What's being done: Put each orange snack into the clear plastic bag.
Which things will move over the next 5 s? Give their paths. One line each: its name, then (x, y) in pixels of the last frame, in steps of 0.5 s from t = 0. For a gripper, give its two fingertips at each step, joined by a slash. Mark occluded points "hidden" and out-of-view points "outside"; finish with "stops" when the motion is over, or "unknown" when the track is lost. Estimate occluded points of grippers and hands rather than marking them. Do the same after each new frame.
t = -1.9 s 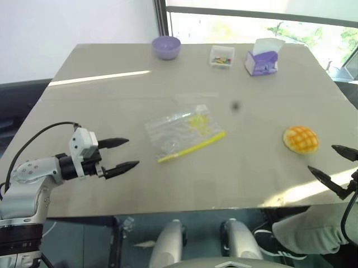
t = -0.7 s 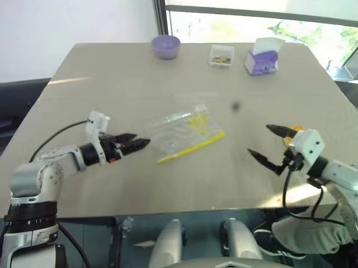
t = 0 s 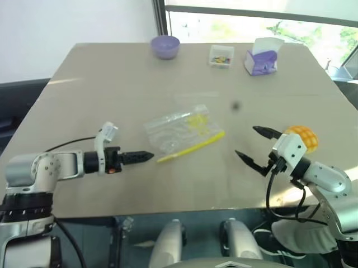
clear plastic bag with yellow zip: (184, 133) (192, 131) (200, 130) (204, 125) (206, 119) (208, 117) (209, 123) (215, 121) (210, 107) (205, 107) (206, 110)
left gripper: (147, 155)/(154, 155) (161, 149)/(167, 147) (175, 142)/(179, 140) (179, 133)/(182, 132) (183, 123)/(185, 121) (185, 120)/(188, 117) (187, 132)/(193, 126) (198, 128)/(201, 126) (197, 107)/(199, 106) (191, 106)/(193, 105) (173, 117)/(178, 115)
right gripper: (235, 150)/(252, 127) (234, 156)/(250, 132) (233, 162)/(248, 137) (229, 155)/(243, 131) (223, 145)/(237, 123) (218, 139)/(232, 119) (222, 143)/(237, 122) (233, 143)/(250, 122) (233, 133)/(246, 113) (229, 121)/(232, 117) (235, 107)/(237, 104)

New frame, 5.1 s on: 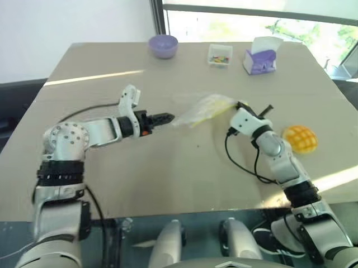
clear plastic bag with yellow zip: (206, 111) (200, 111) (199, 110) (200, 112) (201, 114) (203, 114) (204, 114) (203, 113) (199, 113) (195, 113) (200, 117)
left gripper: (170, 119)/(175, 117) (182, 120)/(189, 136) (189, 122)/(194, 129) (186, 123)/(188, 126) (182, 123)/(183, 126) (183, 123)/(184, 126) (186, 122)/(187, 125) (187, 122)/(188, 125) (189, 124)/(190, 127) (191, 126)/(192, 129) (192, 132)/(194, 135)
right gripper: (236, 104)/(238, 102) (228, 107)/(230, 104) (224, 106)/(227, 104) (224, 112)/(226, 110) (223, 120)/(225, 117) (209, 120)/(210, 117) (202, 122)/(203, 119) (203, 123)/(204, 120) (203, 123)/(205, 121) (203, 124)/(206, 121) (206, 125)/(210, 121)

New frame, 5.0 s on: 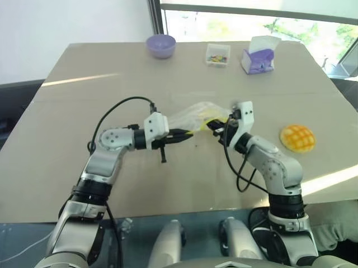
clear plastic bag with yellow zip: (200, 117) (197, 119) (199, 118) (201, 119) (206, 119) (209, 107) (208, 107) (210, 107) (212, 108) (208, 112) (207, 121)
round orange bun: (298, 138) (298, 138) (296, 137) (298, 138) (298, 138) (301, 140) (299, 140) (300, 137) (250, 119) (230, 117) (218, 119)
left gripper: (192, 132)/(194, 135) (187, 130)/(189, 133) (184, 130)/(185, 132) (186, 130)/(187, 133) (186, 126)/(187, 128) (189, 119)/(190, 122) (189, 118)/(190, 121) (190, 117)/(192, 120) (192, 116)/(193, 119) (196, 119)/(197, 122) (200, 131)/(201, 135)
right gripper: (206, 125)/(210, 121) (214, 127)/(216, 125) (214, 130)/(216, 127) (209, 130)/(215, 123) (211, 131)/(224, 114) (251, 130)/(274, 114) (282, 141)/(309, 136) (295, 140)/(305, 136) (246, 126)/(257, 119) (229, 123)/(240, 116) (216, 127)/(226, 121)

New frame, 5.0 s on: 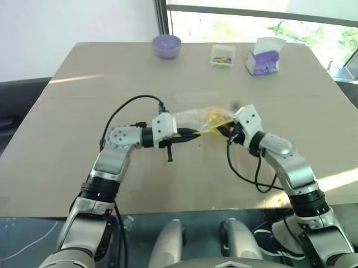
clear plastic bag with yellow zip: (207, 121) (208, 123) (210, 121) (212, 119) (213, 118) (212, 119) (210, 119) (213, 115) (224, 105) (221, 117) (218, 129)
round orange bun: (218, 119) (215, 126) (215, 125) (215, 123) (216, 121) (215, 122) (215, 123) (221, 118) (230, 110) (228, 120) (225, 131)
left gripper: (200, 131)/(201, 135) (190, 127)/(191, 130) (190, 122)/(192, 126) (191, 119)/(192, 122) (191, 116)/(193, 119) (191, 119)/(192, 122) (190, 122)/(191, 125) (190, 113)/(191, 116) (196, 84)/(198, 87) (194, 108)/(195, 111) (191, 132)/(192, 135)
right gripper: (216, 127)/(226, 121) (217, 127)/(230, 114) (232, 137)/(243, 118) (235, 137)/(247, 119) (238, 135)/(251, 116) (237, 135)/(247, 116) (238, 129)/(241, 122) (246, 118)/(248, 114) (260, 94)/(262, 88) (255, 124)/(261, 115) (251, 154)/(260, 141)

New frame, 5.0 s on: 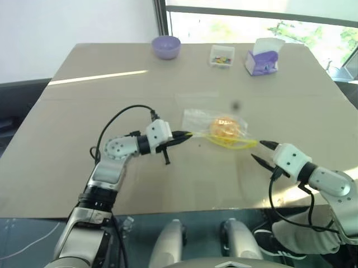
left gripper: (191, 132)/(192, 135) (195, 131)/(196, 134) (197, 129)/(199, 132) (200, 127)/(201, 131) (200, 127)/(201, 131) (201, 127)/(202, 131) (201, 127)/(202, 131) (200, 127)/(201, 131) (201, 127)/(202, 131) (201, 128)/(202, 131) (198, 129)/(199, 132)
right gripper: (251, 154)/(260, 141) (230, 144)/(237, 131) (211, 136)/(216, 125) (202, 131)/(203, 123) (202, 132)/(204, 124) (202, 132)/(205, 125) (202, 132)/(205, 124) (202, 132)/(205, 124) (203, 131)/(205, 126) (210, 133)/(211, 130) (231, 138)/(232, 135)

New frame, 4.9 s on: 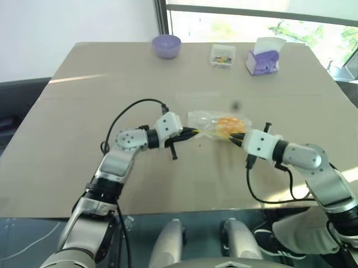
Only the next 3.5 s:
clear plastic bag with yellow zip: (222, 127) (222, 127) (222, 128) (221, 127) (215, 124) (218, 122) (225, 106) (226, 81)
round orange bun: (230, 129) (230, 129) (231, 129) (229, 129) (223, 129) (226, 126) (231, 109) (233, 89)
left gripper: (198, 129)/(199, 132) (197, 129)/(198, 132) (197, 129)/(198, 132) (195, 128)/(196, 131) (188, 122)/(189, 126) (191, 118)/(192, 122) (194, 92)/(196, 95) (194, 55)/(196, 58)
right gripper: (229, 138)/(230, 135) (242, 140)/(243, 137) (247, 142)/(248, 139) (249, 145)/(251, 139) (244, 151)/(251, 139) (244, 137)/(246, 134) (257, 104)/(258, 100) (264, 66)/(266, 63)

